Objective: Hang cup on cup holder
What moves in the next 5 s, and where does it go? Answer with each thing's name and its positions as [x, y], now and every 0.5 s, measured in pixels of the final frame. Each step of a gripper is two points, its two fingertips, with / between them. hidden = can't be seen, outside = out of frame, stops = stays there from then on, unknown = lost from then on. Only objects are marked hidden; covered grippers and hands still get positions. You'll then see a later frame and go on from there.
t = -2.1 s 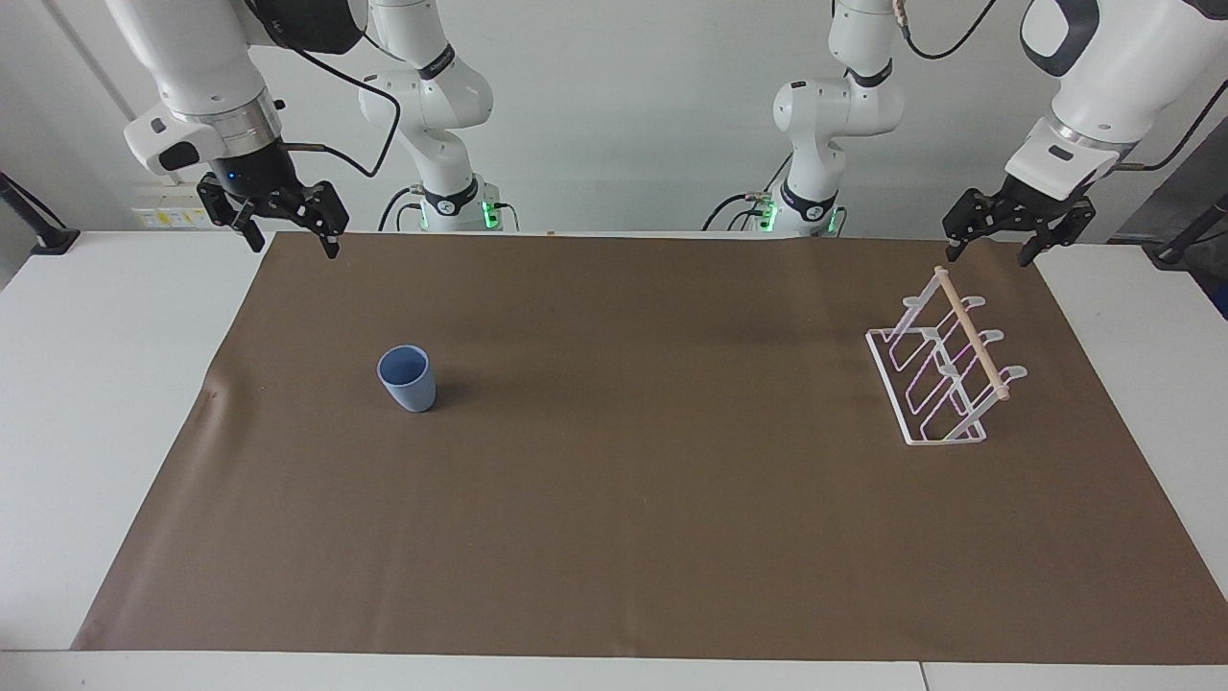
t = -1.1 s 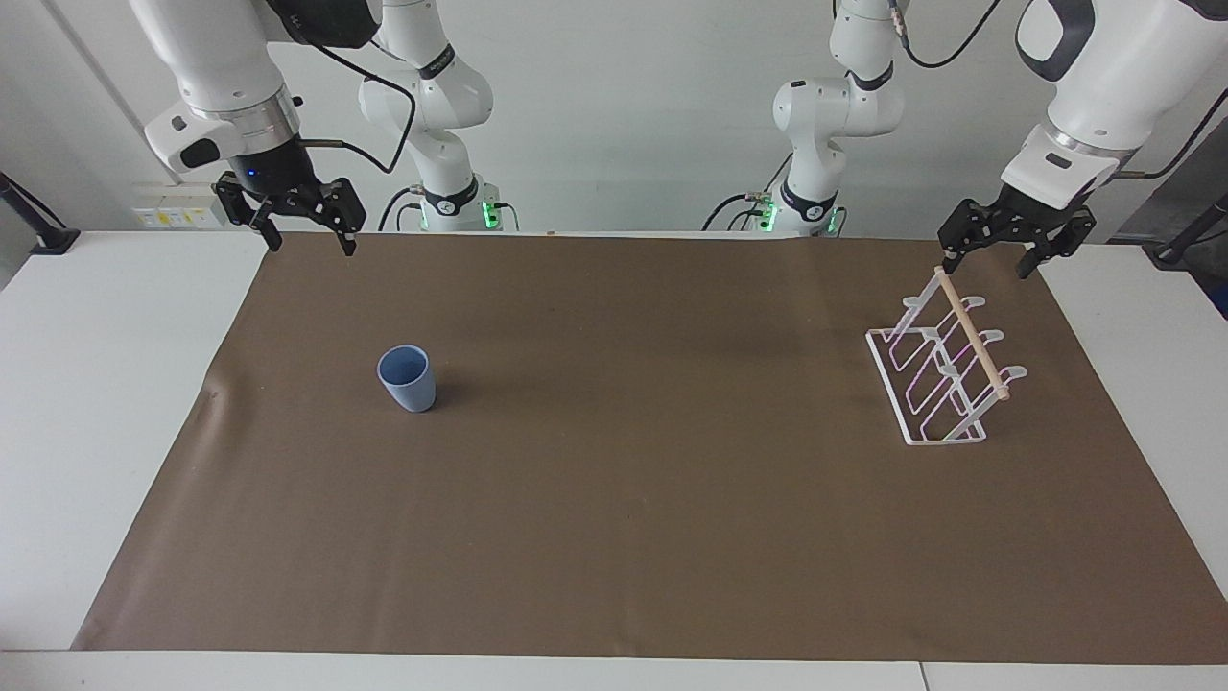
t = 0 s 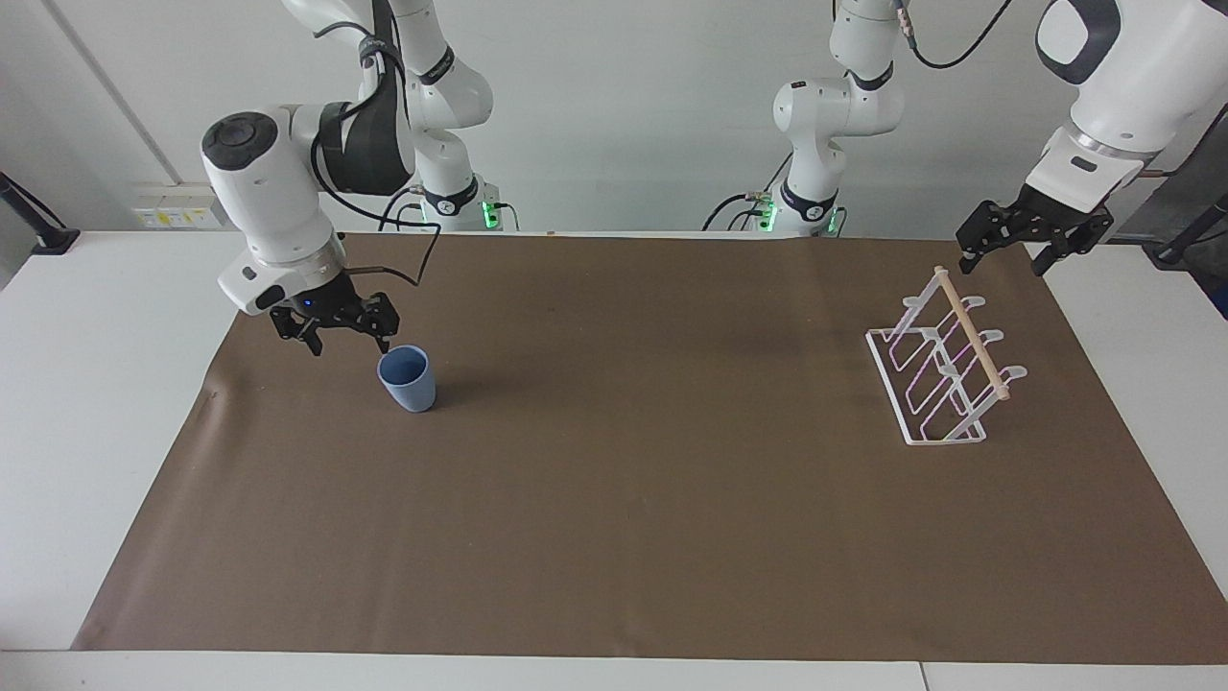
blue plastic cup: [407, 378] [407, 378] [407, 378] [407, 381] [410, 368] [475, 319] [577, 260] [654, 250] [690, 249] stops
left gripper: [317, 353]/[386, 351] [341, 384]/[408, 376] [346, 387]/[410, 378] [380, 383]/[389, 379] [381, 370]/[390, 366] [436, 326]/[445, 320] [537, 275]/[541, 266] [613, 267]/[615, 257] [649, 264]/[650, 255] stops
right gripper: [965, 271]/[1038, 273] [965, 271]/[1038, 273] [965, 271]/[1038, 273] [965, 271]/[1038, 273] [965, 271]/[1038, 273] [965, 271]/[1038, 273] [956, 268]/[1029, 270] [937, 261]/[1010, 263] [878, 250]/[927, 241] [814, 245]/[832, 222] [788, 249]/[793, 216]

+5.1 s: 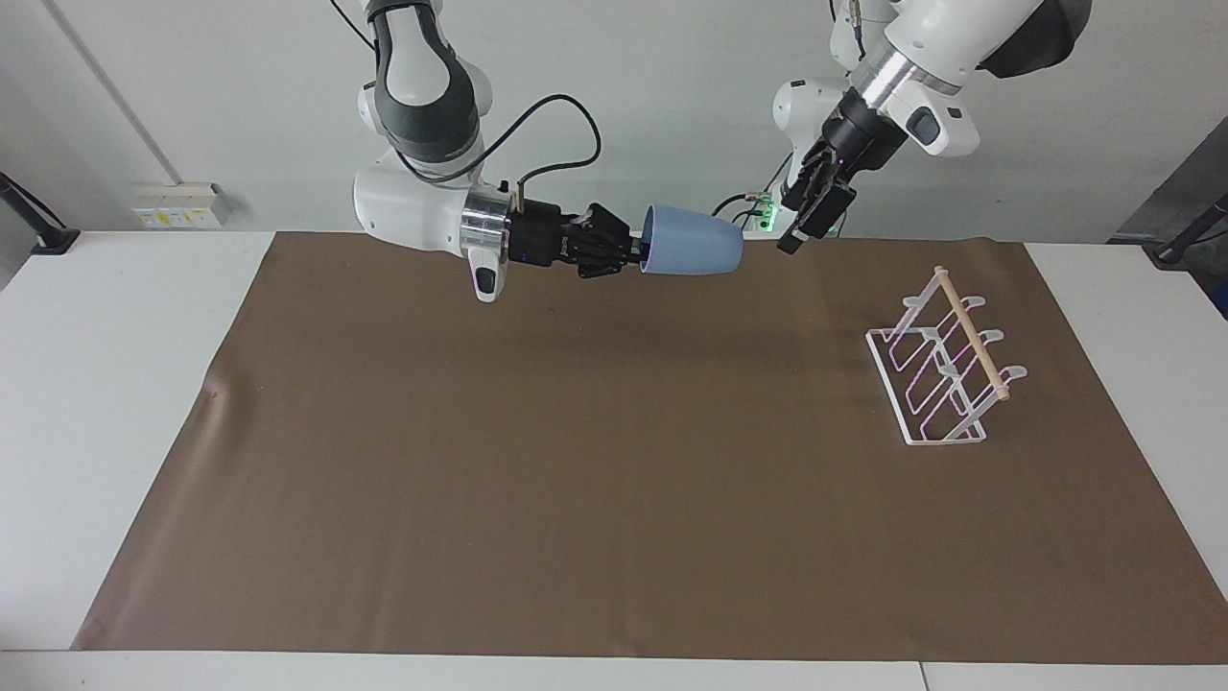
blue plastic cup: [691, 242] [691, 242] [691, 242] [688, 244] [685, 246] [696, 258] [721, 285] [773, 313] [839, 339] [932, 359] [971, 360]
left gripper: [649, 257]/[650, 248] [649, 257]/[650, 248] [649, 257]/[650, 248] [646, 259]/[648, 250] [645, 261]/[647, 251] [628, 271]/[642, 246] [590, 287]/[622, 248] [525, 303]/[575, 272] [428, 308]/[495, 289] [312, 269]/[387, 263] [258, 246]/[333, 246]
right gripper: [785, 250]/[789, 215] [741, 243]/[720, 193] [721, 264]/[701, 207] [697, 281]/[687, 218] [693, 284]/[685, 221] [706, 294]/[697, 232] [734, 317]/[722, 258] [792, 338]/[775, 284] [860, 361]/[839, 313] [953, 381]/[925, 335] [991, 383]/[960, 337]

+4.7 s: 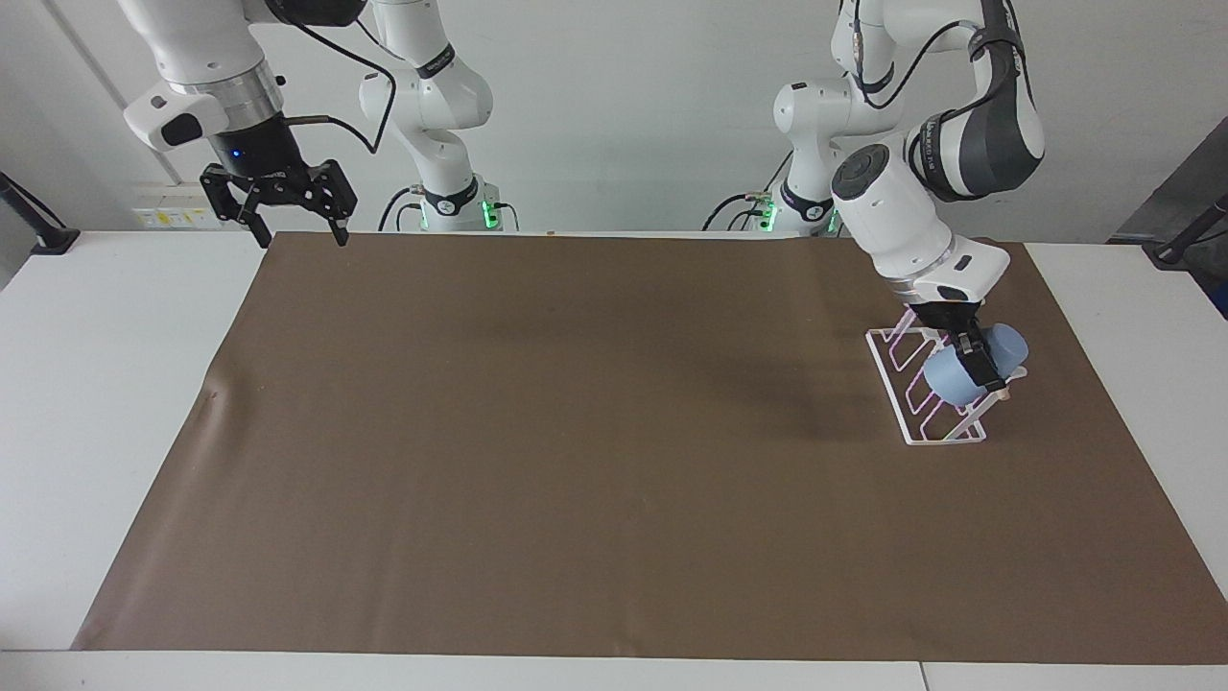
blue plastic cup: [975, 365] [969, 357] [967, 348] [941, 385] [929, 387] stops
right gripper: [996, 388]/[963, 342] [987, 380]/[957, 334] [984, 371]/[954, 326] [984, 372]/[947, 331] [976, 374]/[944, 329] [916, 364]/[949, 321] [921, 325]/[987, 306] [938, 290]/[1019, 290] [941, 272]/[1023, 275] [945, 255]/[1028, 260] [953, 245]/[1035, 249]

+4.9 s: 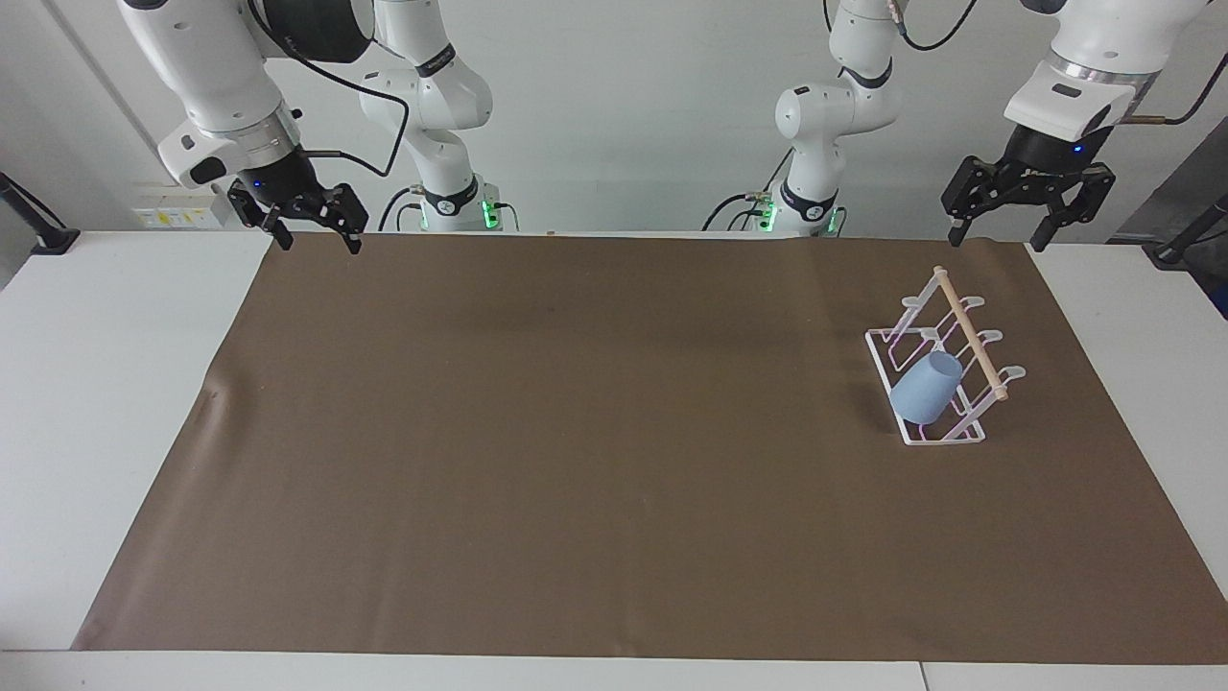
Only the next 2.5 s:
right gripper: [954, 246]/[1036, 250] [950, 240]/[1032, 246] [941, 231]/[1022, 240] [935, 224]/[1015, 235] [933, 228]/[1012, 238] [928, 244]/[1006, 254]

